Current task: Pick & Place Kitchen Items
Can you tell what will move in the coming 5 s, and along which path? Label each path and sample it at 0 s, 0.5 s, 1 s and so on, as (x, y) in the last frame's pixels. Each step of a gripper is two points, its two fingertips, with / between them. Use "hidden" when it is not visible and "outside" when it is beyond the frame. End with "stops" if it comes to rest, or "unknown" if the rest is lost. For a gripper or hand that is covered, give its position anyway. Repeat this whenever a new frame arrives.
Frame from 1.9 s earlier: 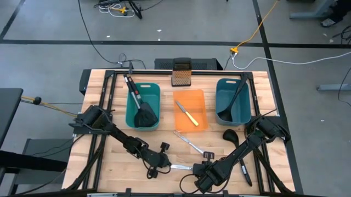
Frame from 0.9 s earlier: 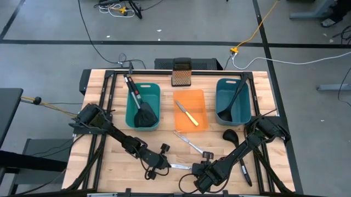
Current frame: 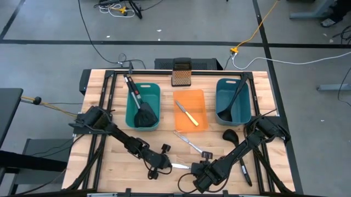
robot's left gripper: (170, 166)/(170, 166) (171, 165)/(171, 165) (171, 165)/(171, 165) (171, 165)/(171, 165) (171, 165)/(171, 165) (171, 165)/(171, 165) (172, 163)/(171, 164) (170, 162)/(170, 163) (171, 159)/(171, 160) (180, 161)/(178, 166) (181, 156)/(178, 165)
robot's right gripper: (199, 172)/(199, 169) (202, 174)/(202, 170) (206, 176)/(207, 172) (208, 176)/(209, 169) (208, 174)/(209, 168) (208, 171)/(209, 168) (208, 168)/(208, 165) (209, 167)/(210, 164) (209, 169)/(210, 166) (207, 169)/(208, 166) (205, 169)/(206, 166)

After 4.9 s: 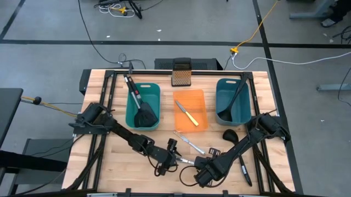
silver table knife: (189, 162) (189, 163) (188, 161) (187, 160) (185, 158) (185, 158) (185, 158) (185, 159) (185, 159) (185, 159) (189, 152)
robot's left gripper: (181, 156)/(178, 165) (183, 155)/(179, 164) (183, 157)/(180, 162) (182, 158)/(181, 160) (181, 159)/(181, 160) (182, 159)/(182, 159) (182, 159)/(182, 159) (181, 156)/(180, 159) (165, 154)/(163, 159) (142, 138)/(142, 138) (135, 121)/(135, 121)
robot's right gripper: (206, 169)/(207, 166) (203, 169)/(204, 166) (201, 169)/(202, 166) (200, 169)/(202, 165) (196, 168)/(199, 160) (195, 170)/(198, 162) (199, 168)/(201, 162) (200, 165)/(200, 164) (200, 164)/(200, 163) (198, 164)/(198, 163) (187, 162)/(187, 161)

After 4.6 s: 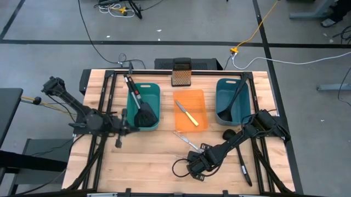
silver table knife: (185, 159) (190, 150) (195, 141) (205, 130) (221, 116) (233, 103) (230, 98) (207, 97) (195, 101) (192, 105) (191, 106)
robot's left gripper: (140, 131)/(140, 131) (136, 121)/(136, 121) (136, 122)/(136, 122) (136, 122)/(136, 122) (136, 121)/(136, 122) (136, 120)/(136, 121) (136, 119)/(136, 120) stops
robot's right gripper: (197, 164)/(197, 163) (185, 161)/(185, 160) (183, 153)/(183, 152) (207, 127)/(207, 126) (223, 112)/(223, 111) (229, 108)/(229, 107) (230, 101)/(230, 100) (213, 106)/(214, 105) (205, 114)/(206, 113) (203, 119)/(203, 119) (197, 117)/(198, 117)

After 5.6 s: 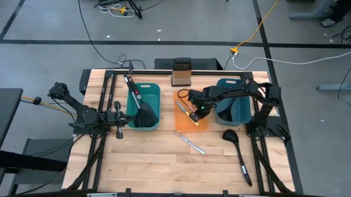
robot's right gripper: (198, 118)/(199, 118) (198, 119)/(199, 118) (194, 112)/(196, 110) (202, 98)/(202, 98) (219, 105)/(219, 105) (223, 109)/(223, 109) (219, 115)/(219, 115) (229, 139)/(230, 138) (232, 154)/(239, 147) (233, 161)/(240, 156) (236, 160)/(243, 156)

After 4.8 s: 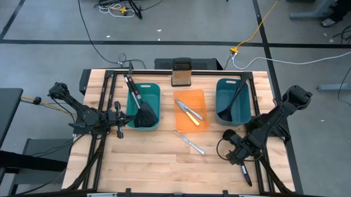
black serving spoon: (238, 154) (238, 154) (229, 151) (215, 143) (204, 123) (209, 99) (225, 80) (241, 71) (245, 73) (239, 82) (235, 87)
black ladle: (233, 101) (233, 101) (233, 101) (233, 101) (234, 97) (234, 94) stops
robot's right gripper: (236, 159)/(243, 155) (238, 161)/(242, 158) (237, 162)/(238, 161) (221, 143)/(221, 142) (202, 131)/(203, 129) (207, 94)/(207, 93) (230, 70)/(231, 68) (244, 65)/(244, 64) (246, 71)/(246, 70) (238, 79)/(238, 78) (235, 85)/(234, 83)

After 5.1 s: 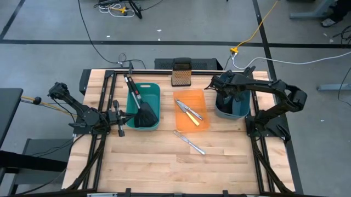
black serving spoon: (235, 88) (231, 90) (231, 90) (231, 90) (231, 90) (229, 89) (227, 89) (225, 92) (224, 94) stops
robot's right gripper: (235, 85)/(233, 82) (234, 83)/(232, 78) (221, 96)/(223, 92) (224, 115)/(227, 106) (221, 114)/(223, 107) (219, 114)/(220, 109) (219, 116)/(219, 115) (219, 119)/(219, 118) (218, 123)/(219, 119) (215, 117)/(218, 110) (198, 132)/(200, 124)

